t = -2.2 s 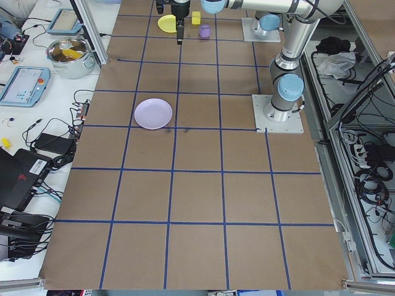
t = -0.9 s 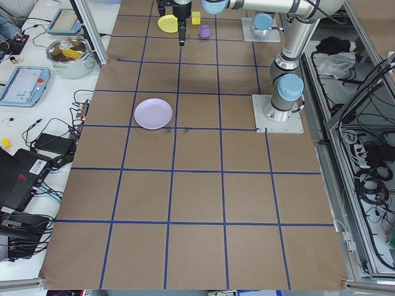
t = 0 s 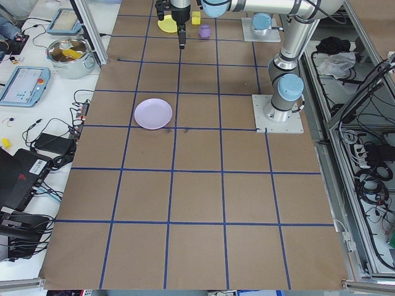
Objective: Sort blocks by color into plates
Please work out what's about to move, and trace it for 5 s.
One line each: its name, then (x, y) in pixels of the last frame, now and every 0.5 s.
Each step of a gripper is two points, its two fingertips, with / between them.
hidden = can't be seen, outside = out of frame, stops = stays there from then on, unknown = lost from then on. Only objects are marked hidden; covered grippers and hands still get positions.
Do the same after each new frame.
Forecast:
yellow block: (196, 18) (196, 18) (196, 18) (196, 18) (196, 18) hidden hidden hidden hidden (172, 20) (172, 20)
left gripper: (182, 49)/(182, 43) (186, 50)/(186, 45) (187, 51)/(187, 46) (188, 52)/(188, 46) (189, 53)/(189, 47) (188, 53)/(188, 47) (188, 54)/(188, 49) stops
right gripper: (201, 8)/(197, 5) (199, 14)/(194, 11) (198, 17)/(194, 13) (198, 18)/(194, 15) (195, 17)/(192, 14) (189, 12)/(186, 9) (182, 13)/(179, 9) (176, 15)/(172, 12) (175, 15)/(171, 11) (180, 16)/(175, 12) (191, 21)/(186, 17)

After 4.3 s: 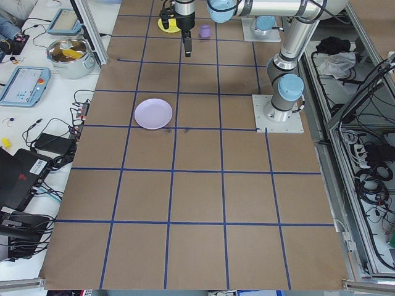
purple block: (205, 31) (205, 31) (205, 31) (205, 31) (204, 31) (203, 30) (198, 26) (196, 33) (195, 48) (195, 63) (194, 69)
right gripper: (175, 14)/(170, 10) (186, 19)/(181, 15) (197, 24)/(192, 20) (207, 28)/(202, 24) (206, 29)/(202, 25) (205, 30)/(201, 26) (201, 26)/(197, 22) (198, 33)/(194, 29) (198, 48)/(194, 44) (198, 63)/(194, 59) (197, 65)/(193, 60)

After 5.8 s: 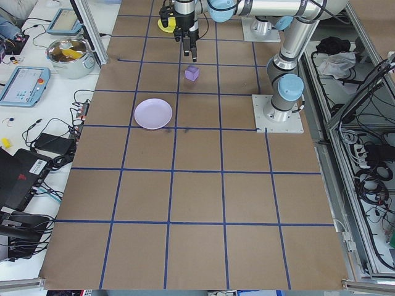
left gripper: (186, 55)/(186, 50) (186, 53)/(186, 48) (186, 51)/(185, 46) (184, 53)/(183, 48) (179, 56)/(180, 51) (181, 65)/(184, 59) (184, 71)/(188, 65) (185, 73)/(190, 67) (186, 75)/(191, 69) stops
right gripper: (195, 61)/(191, 55) (195, 52)/(191, 46) (196, 43)/(191, 38) (193, 41)/(189, 36) (189, 46)/(185, 40) outside outside outside outside outside outside

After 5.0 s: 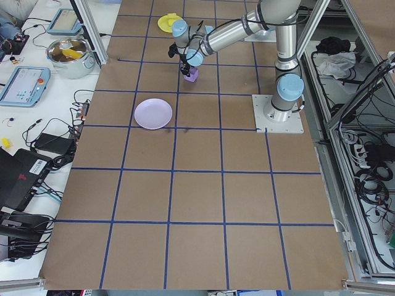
purple block: (191, 74) (178, 75) (166, 77) (156, 81) (153, 92) (150, 103) (151, 107) (154, 109) stops
left gripper: (188, 76)/(192, 71) (175, 77)/(179, 72) (163, 78)/(167, 73) (153, 83)/(157, 77) (150, 94)/(154, 89) (147, 106)/(151, 100) (148, 110)/(152, 103) (149, 112)/(154, 105) (151, 110)/(155, 103) (156, 85)/(159, 79) (160, 61)/(162, 54)

